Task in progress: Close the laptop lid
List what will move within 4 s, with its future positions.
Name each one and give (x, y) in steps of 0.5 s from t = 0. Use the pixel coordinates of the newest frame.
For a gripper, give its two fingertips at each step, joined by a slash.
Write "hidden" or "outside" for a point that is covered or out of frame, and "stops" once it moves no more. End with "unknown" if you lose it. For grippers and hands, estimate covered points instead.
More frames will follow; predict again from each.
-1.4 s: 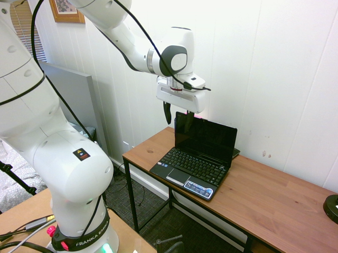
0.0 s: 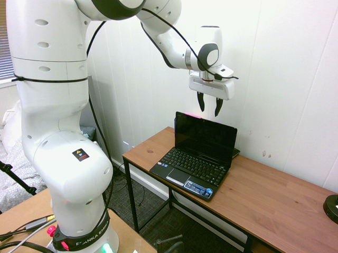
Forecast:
black laptop: (196, 156) (196, 156) (196, 156) (196, 156) (194, 158) (192, 163) (190, 170) stops
gripper: (217, 114)/(203, 109) (216, 114)/(209, 112) (213, 117)/(211, 117) (208, 122)/(208, 122) (202, 127)/(202, 127) (194, 141)/(194, 141) (189, 154)/(189, 154) (185, 165)/(185, 165) (185, 166)/(185, 166)

